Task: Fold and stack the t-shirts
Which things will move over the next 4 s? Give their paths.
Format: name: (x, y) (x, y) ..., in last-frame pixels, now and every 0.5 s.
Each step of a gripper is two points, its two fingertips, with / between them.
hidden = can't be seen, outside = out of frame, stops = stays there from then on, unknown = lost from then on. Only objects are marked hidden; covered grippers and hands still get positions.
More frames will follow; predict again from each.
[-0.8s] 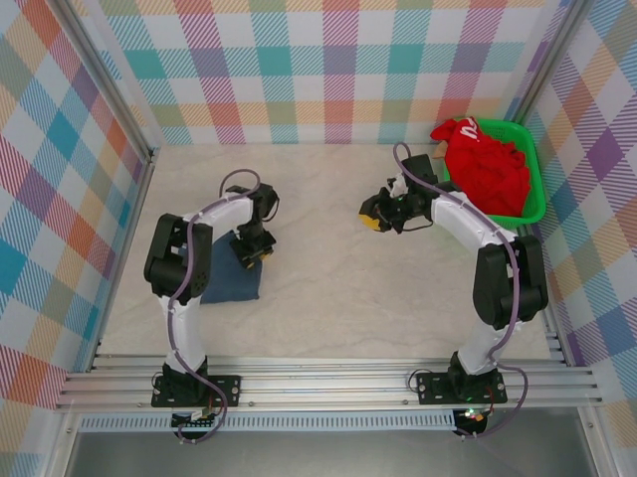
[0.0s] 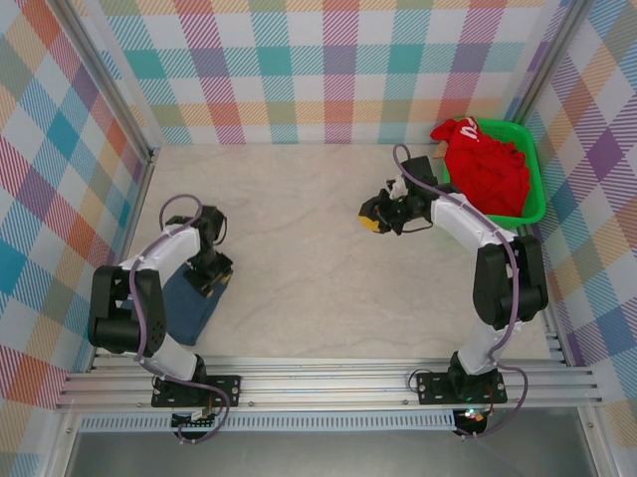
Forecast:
folded blue t-shirt: (177, 297) (177, 297) (168, 300) (160, 303) stops
robot's left gripper: (210, 292)/(222, 282) (201, 266)/(212, 256) (173, 276)/(179, 267) (170, 275)/(181, 260) (183, 210)/(209, 184) (177, 256)/(211, 244) (190, 248)/(223, 240) (194, 238)/(227, 232) (192, 238)/(226, 231)
robot's right gripper: (359, 217)/(363, 222) (360, 224)/(364, 229) (361, 223)/(365, 229) (362, 222)/(367, 228) (411, 189)/(442, 209) (432, 240)/(468, 244) (427, 232)/(460, 236) (427, 230)/(460, 234) (422, 228)/(455, 230)

